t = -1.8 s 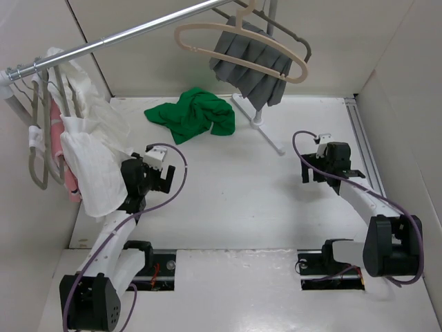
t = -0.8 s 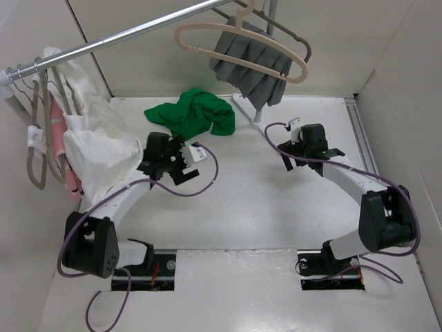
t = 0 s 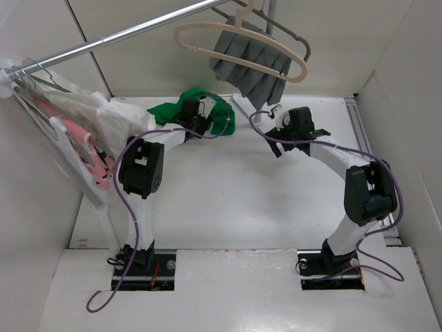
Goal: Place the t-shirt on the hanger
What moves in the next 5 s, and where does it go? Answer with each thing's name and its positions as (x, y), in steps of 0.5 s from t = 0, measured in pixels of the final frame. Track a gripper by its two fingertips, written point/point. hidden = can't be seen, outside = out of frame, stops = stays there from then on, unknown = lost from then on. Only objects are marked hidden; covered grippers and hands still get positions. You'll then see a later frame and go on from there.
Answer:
green t-shirt: (194, 114) (200, 131) (205, 164) (207, 199) (207, 194) (217, 187) (222, 183) (221, 178) (220, 177) (220, 181) (220, 181)
robot's left gripper: (190, 124)/(200, 131) (191, 141)/(192, 142) (204, 170)/(204, 172) (195, 188)/(195, 190) (192, 172)/(192, 174) (184, 140)/(199, 157) (229, 199)/(226, 218) (227, 206)/(227, 207) (186, 168)/(189, 186) (235, 181)/(236, 199) (241, 188)/(245, 202)
robot's right gripper: (273, 149)/(290, 136) (272, 149)/(288, 135) (257, 165)/(269, 147) (230, 182)/(236, 163) (254, 166)/(254, 166) (265, 154)/(265, 154) (265, 153)/(265, 153) (270, 152)/(270, 152) (261, 174)/(261, 174) (256, 166)/(256, 166) (261, 170)/(261, 170)

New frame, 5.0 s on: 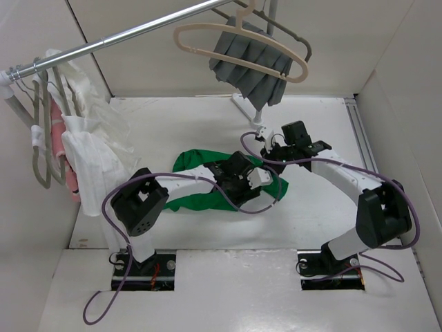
robot's left gripper: (241, 188)/(245, 202) (233, 192)/(237, 205) (232, 194)/(233, 196) (227, 198)/(227, 199) (237, 197)/(239, 208) (237, 205)/(237, 207) (235, 200)/(237, 209) (234, 204)/(235, 205) (232, 188)/(233, 189) (224, 183)/(224, 184) (218, 178)/(219, 179)
robot's right gripper: (261, 170)/(261, 170) (262, 171)/(262, 171) (268, 170)/(268, 170) (268, 175)/(268, 175) (265, 177)/(265, 177) (265, 177)/(265, 177) (266, 176)/(266, 176) (268, 175)/(268, 175) (271, 177)/(271, 177) (260, 186)/(268, 163) (236, 153)/(237, 120)

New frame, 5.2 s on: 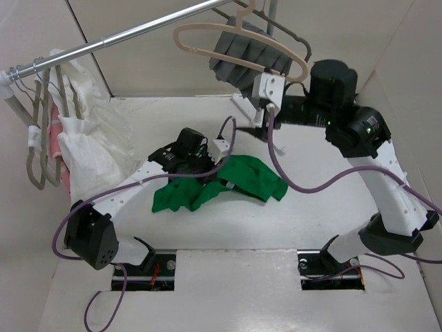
beige plastic hanger: (241, 47) (241, 47) (241, 47) (234, 47) (234, 42) (235, 36) (250, 116) (281, 175) (286, 192) (275, 183) (267, 184)
robot's left gripper: (217, 178)/(217, 179) (209, 170)/(210, 171) (209, 172)/(210, 173) (209, 174)/(210, 175) (209, 174)/(210, 175) (209, 174)/(210, 175) (208, 175)/(209, 176) (217, 170)/(217, 171) (218, 167)/(219, 168) (218, 167)/(219, 168) (229, 157)/(229, 158)
robot's right gripper: (235, 124)/(241, 89) (245, 74)/(258, 46) (256, 56)/(273, 27) (255, 55)/(265, 38) (256, 51)/(257, 49) (262, 46)/(263, 45) (268, 113)/(269, 112) (302, 178)/(303, 178) (302, 197)/(302, 196) (289, 186)/(290, 185) (277, 189)/(277, 188)

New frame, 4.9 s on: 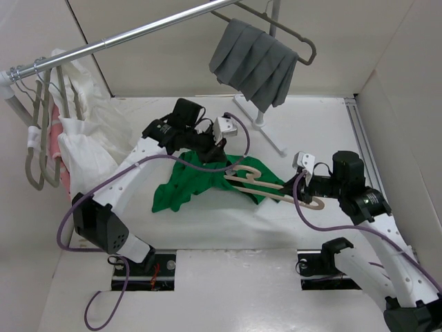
green t-shirt: (217, 178) (215, 180) (215, 182) (215, 183) (216, 183) (216, 183) (215, 181) (215, 180) (215, 179) (220, 179) (228, 178)
beige plastic hanger: (269, 186) (258, 175) (256, 179) (256, 181) (250, 173) (243, 162) (246, 146) (246, 143) (246, 140) (244, 152) (243, 156)
robot's left gripper: (227, 159)/(227, 160) (238, 170)/(237, 175) (216, 150)/(220, 173) (222, 160)/(224, 181) (224, 180)/(224, 182) (221, 169)/(222, 171) (223, 160)/(224, 162) (225, 159)/(226, 161) (229, 157)/(230, 158) (219, 166)/(219, 168) (214, 160)/(214, 162)
robot's right gripper: (278, 189)/(278, 188) (273, 177)/(273, 176) (270, 183)/(270, 182) (269, 183)/(269, 182) (268, 181)/(269, 178) (292, 143)/(314, 125) (275, 187)/(286, 174) (250, 176)/(259, 162) (255, 169)/(255, 169) (293, 157)/(293, 157) (301, 156)/(301, 156)

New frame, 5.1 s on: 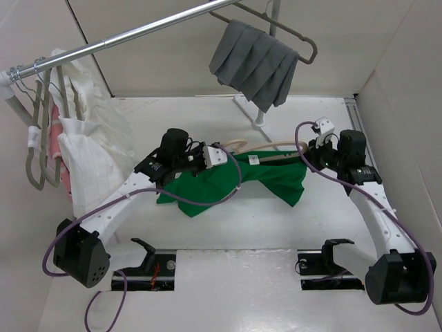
green t-shirt: (230, 178) (239, 174) (240, 175) (245, 177) (247, 176) (239, 182) (234, 185) (233, 183) (242, 173) (251, 171) (250, 175)
beige plastic hanger: (243, 156) (244, 154) (242, 154) (248, 164) (250, 166) (248, 168) (247, 171) (250, 171) (262, 160) (257, 153) (253, 157)
robot's left gripper: (214, 159)/(214, 161) (215, 158)/(215, 160) (209, 160)/(209, 162) (217, 169)/(217, 172) (214, 171)/(214, 173) (214, 172)/(214, 174) (214, 176)/(215, 178) (213, 175)/(214, 177) (201, 136)/(212, 159) (203, 166)/(216, 186) (194, 157)/(215, 169)
robot's right gripper: (303, 156)/(303, 156) (312, 149)/(312, 149) (298, 156)/(298, 156) (310, 155)/(310, 155) (310, 153)/(310, 153) (267, 166)/(274, 147) (255, 172)/(256, 156) (251, 175)/(251, 174) (272, 166)/(272, 164) (264, 159)/(264, 158) (259, 163)/(259, 162)

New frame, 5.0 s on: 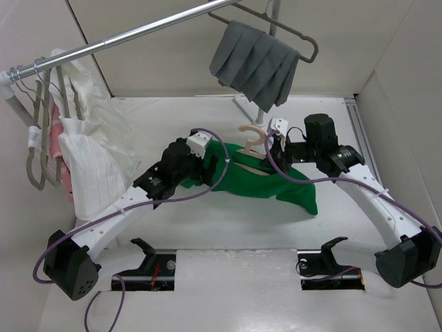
green t-shirt: (250, 175) (249, 175) (249, 174) (253, 173) (258, 177) (248, 176) (240, 178) (239, 177) (238, 173) (233, 171) (229, 174)
beige plastic hanger: (253, 157) (254, 157) (257, 158) (260, 158) (262, 155) (249, 154) (239, 156) (237, 155) (237, 150) (233, 147) (228, 151)
robot's left gripper: (193, 157)/(215, 168) (200, 162)/(201, 162) (199, 136)/(200, 137) (194, 140)/(200, 145) (199, 138)/(209, 159) (231, 128)/(236, 157) (239, 133)/(240, 138) (239, 136)/(240, 138) (236, 130)/(236, 132) (227, 121)/(228, 123) (228, 134)/(228, 137)
robot's right gripper: (259, 163)/(259, 162) (260, 163)/(260, 162) (267, 167)/(267, 166) (269, 165)/(269, 164) (275, 162)/(276, 161) (257, 158)/(257, 157) (249, 162)/(249, 160) (256, 168)/(261, 145) (289, 167)/(303, 152) (287, 166)/(300, 153) (272, 148)/(279, 119)

